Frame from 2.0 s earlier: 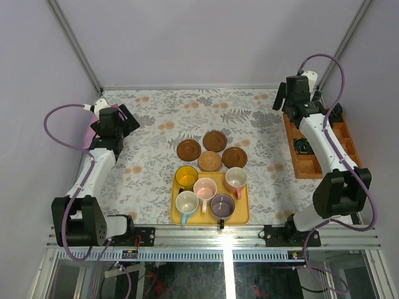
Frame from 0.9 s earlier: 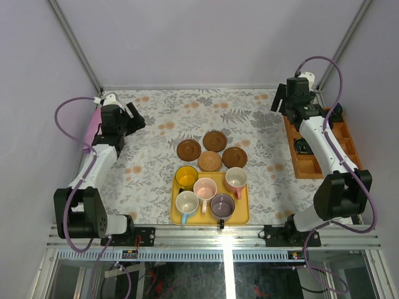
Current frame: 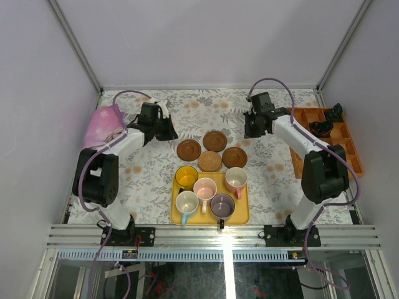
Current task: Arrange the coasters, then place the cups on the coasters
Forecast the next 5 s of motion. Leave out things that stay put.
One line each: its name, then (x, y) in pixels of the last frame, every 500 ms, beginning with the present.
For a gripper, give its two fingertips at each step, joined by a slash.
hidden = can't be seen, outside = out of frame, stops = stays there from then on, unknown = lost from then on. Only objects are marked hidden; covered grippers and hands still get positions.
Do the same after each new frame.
dark wooden coaster: (188, 150) (189, 150) (189, 150) (186, 143) (183, 135) stops
dark wooden coaster: (234, 158) (234, 158) (234, 157) (237, 148) (240, 142) stops
robot's left gripper: (176, 136)/(176, 136) (183, 148)/(184, 148) (192, 150)/(192, 150) (183, 141)/(183, 141) (180, 133)/(180, 133) (185, 136)/(193, 136) (187, 151)/(202, 153) (192, 154)/(203, 156) (198, 159)/(203, 159) (200, 159)/(201, 159) (199, 156)/(199, 156)
robot's right gripper: (246, 137)/(246, 137) (239, 153)/(239, 153) (235, 155)/(235, 155) (237, 145)/(237, 145) (241, 135)/(241, 135) (229, 137)/(233, 137) (220, 150)/(223, 149) (223, 152)/(225, 151) (225, 156)/(226, 156) (223, 159)/(224, 159) (221, 154)/(222, 154)

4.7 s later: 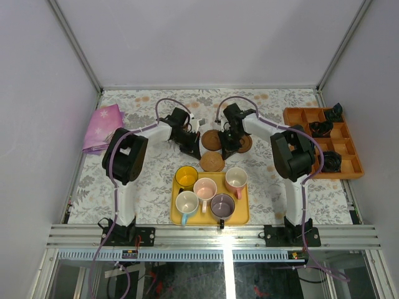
light woven coaster: (212, 161) (212, 161) (212, 161) (211, 161) (210, 160) (206, 158) (197, 155) (191, 153) (191, 153) (188, 153) (177, 153)
light woven coaster: (213, 163) (213, 163) (213, 163) (213, 163) (213, 163) (210, 162) (204, 160) (200, 159) (200, 159) (204, 160) (220, 162)
robot's left gripper: (199, 158)/(200, 158) (198, 154)/(200, 154) (196, 151)/(206, 153) (199, 156)/(205, 157) (202, 157)/(203, 157) (200, 151)/(201, 151) (183, 150)/(184, 150) (183, 149)/(184, 149) (184, 149)/(184, 149) (180, 148)/(181, 148) (169, 152)/(170, 152)
robot's right gripper: (223, 159)/(224, 159) (220, 153)/(221, 153) (221, 156)/(223, 156) (220, 158)/(221, 158) (220, 159)/(221, 159) (219, 156)/(220, 156) (219, 155)/(220, 155) (206, 151)/(208, 151) (204, 158)/(206, 158) (209, 160)/(210, 159) (226, 166)/(226, 166)

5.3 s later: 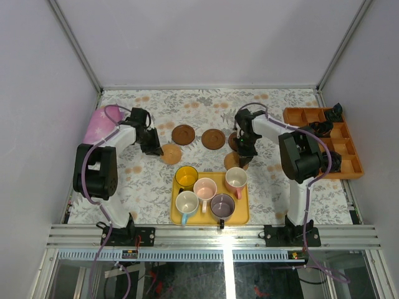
light woven coaster: (170, 154) (170, 155) (170, 155) (170, 155) (168, 152) (161, 141) (164, 131) stops
light woven coaster: (236, 161) (253, 162) (257, 159) (257, 159) (259, 158) (269, 153) (268, 141) (266, 132) stops
robot's left gripper: (160, 154)/(162, 153) (151, 155)/(160, 151) (167, 147)/(169, 146) (174, 154)/(176, 154) (169, 151)/(171, 151) (162, 140)/(164, 139) (165, 130)/(166, 129) (165, 129)/(166, 128) (166, 119)/(168, 118) (184, 139)/(189, 137) (195, 145)/(200, 143)
robot's right gripper: (242, 167)/(242, 167) (260, 167)/(260, 167) (259, 157)/(259, 157) (255, 156)/(255, 156) (259, 158)/(259, 158) (268, 152)/(268, 152) (267, 140)/(267, 140) (265, 130)/(265, 130) (261, 121)/(262, 121) (251, 146)/(256, 146) (244, 151)/(250, 151)

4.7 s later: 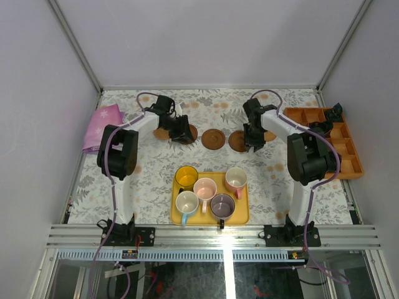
dark wooden coaster: (240, 141) (240, 140) (240, 137) (241, 133) stops
robot's left gripper: (188, 142)/(193, 140) (201, 146)/(206, 144) (207, 144)/(213, 143) (207, 142)/(214, 141) (199, 133)/(206, 131) (188, 143)/(189, 142) (180, 143)/(181, 143) (174, 146)/(174, 146) (175, 143)/(175, 142) stops
robot's right gripper: (248, 151)/(254, 151) (243, 152)/(248, 152) (240, 149)/(245, 149) (239, 144)/(243, 144) (239, 142)/(243, 142) (232, 142)/(235, 142) (230, 144)/(233, 144) (229, 142)/(231, 142) (227, 143)/(229, 142) (226, 141)/(228, 141) (225, 139)/(228, 139)

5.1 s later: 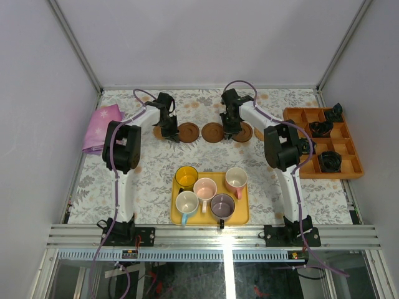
robot's left gripper: (177, 141)/(178, 141) (174, 132)/(175, 132) (165, 128)/(166, 127) (164, 132)/(166, 132) (162, 122)/(167, 120) (155, 106)/(161, 104) (158, 106)/(163, 104) (161, 110)/(167, 108) (166, 114)/(173, 113) (166, 118)/(173, 116) (165, 119)/(172, 117)
robot's right gripper: (226, 139)/(228, 139) (232, 126)/(235, 126) (258, 129)/(259, 129) (263, 132)/(264, 132) (278, 111)/(284, 112) (275, 94)/(294, 98) (265, 127)/(279, 128) (247, 164)/(261, 163) (234, 188)/(249, 186) (232, 191)/(246, 188) (237, 194)/(248, 193)

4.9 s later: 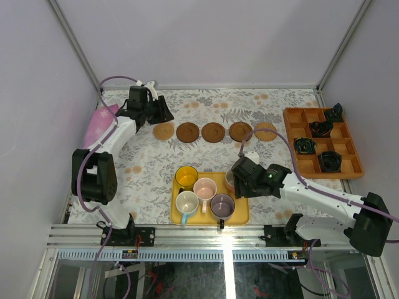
pink mug with white interior: (236, 180) (236, 180) (236, 179) hidden hidden hidden (270, 120) (270, 122) stops
robot's left gripper: (165, 118)/(172, 117) (165, 119)/(172, 118) (165, 121)/(172, 119) (165, 120)/(173, 119) (168, 114)/(175, 112) (170, 108)/(177, 106) stops
robot's right gripper: (236, 194)/(248, 193) (234, 192)/(244, 191) (238, 191)/(239, 191) (242, 176)/(244, 175) (269, 146)/(271, 146) (278, 130)/(280, 130) (268, 131)/(270, 131) (267, 133)/(269, 133) (268, 134)/(270, 134) (268, 136)/(270, 136) (263, 135)/(275, 136)

